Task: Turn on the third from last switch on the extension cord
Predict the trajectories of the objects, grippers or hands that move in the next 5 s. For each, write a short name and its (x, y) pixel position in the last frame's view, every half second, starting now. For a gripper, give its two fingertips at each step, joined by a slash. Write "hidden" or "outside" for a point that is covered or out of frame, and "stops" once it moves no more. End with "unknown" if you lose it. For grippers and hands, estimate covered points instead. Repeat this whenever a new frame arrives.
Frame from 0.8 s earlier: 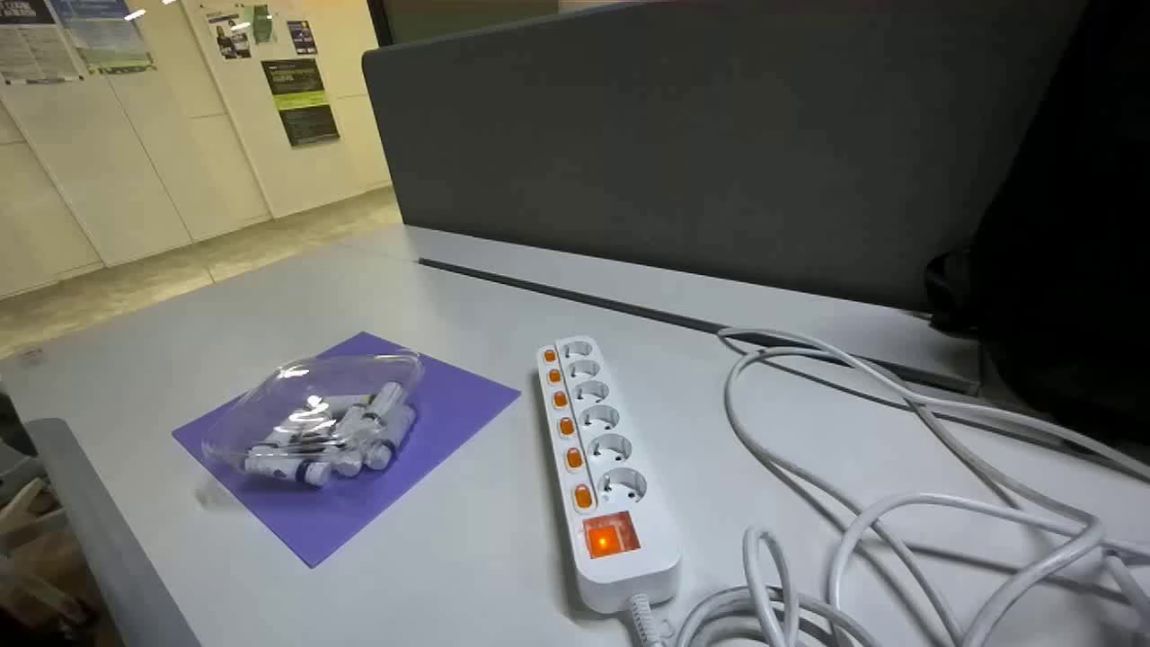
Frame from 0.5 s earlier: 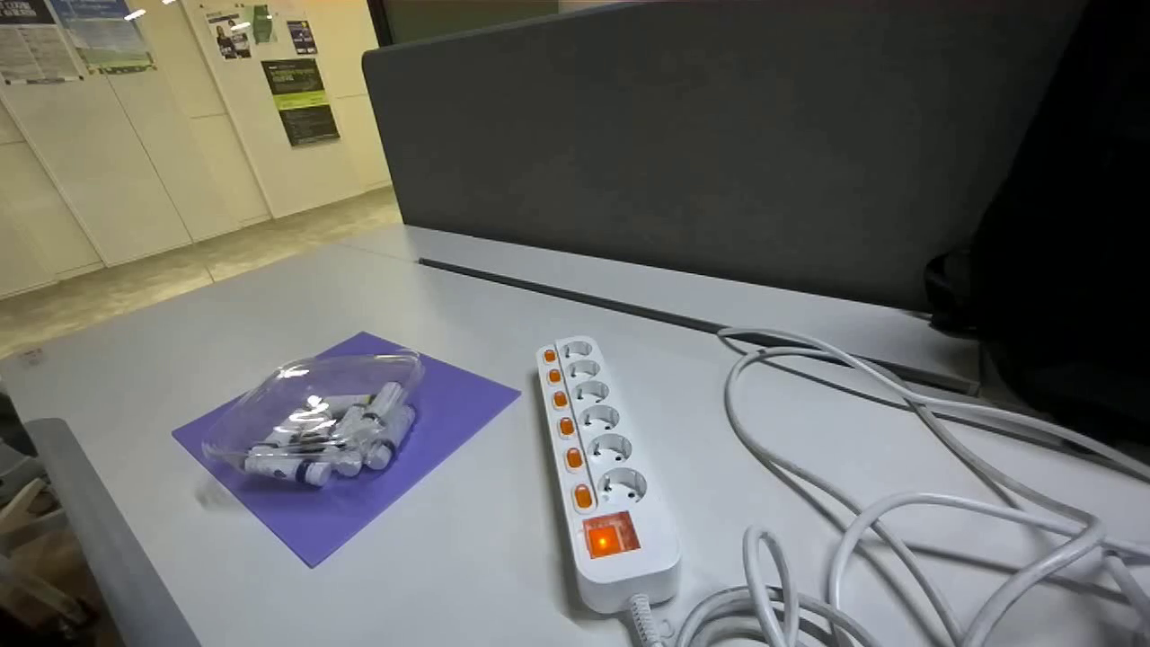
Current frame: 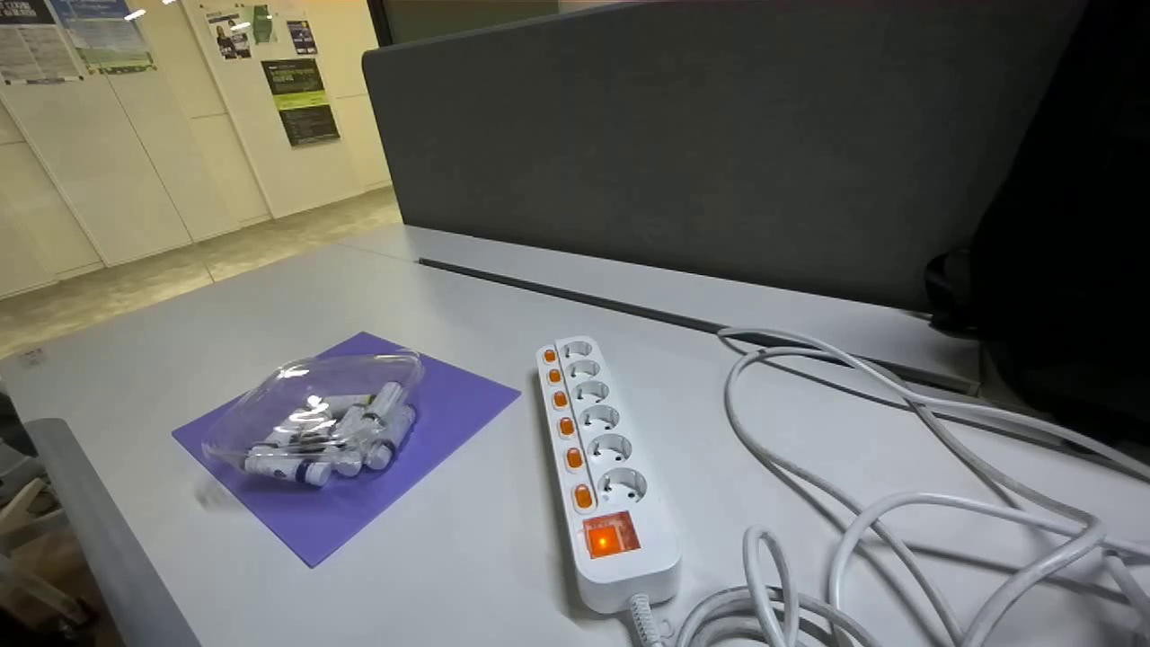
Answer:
black robot gripper: outside outside (665, 67)/(845, 7) (655, 189)/(748, 181) (616, 282)/(638, 284) (599, 306)/(609, 306) (589, 339)/(597, 339) (578, 372)/(586, 372) (567, 410)/(574, 411) (561, 435)/(568, 437) (563, 443)/(570, 445)

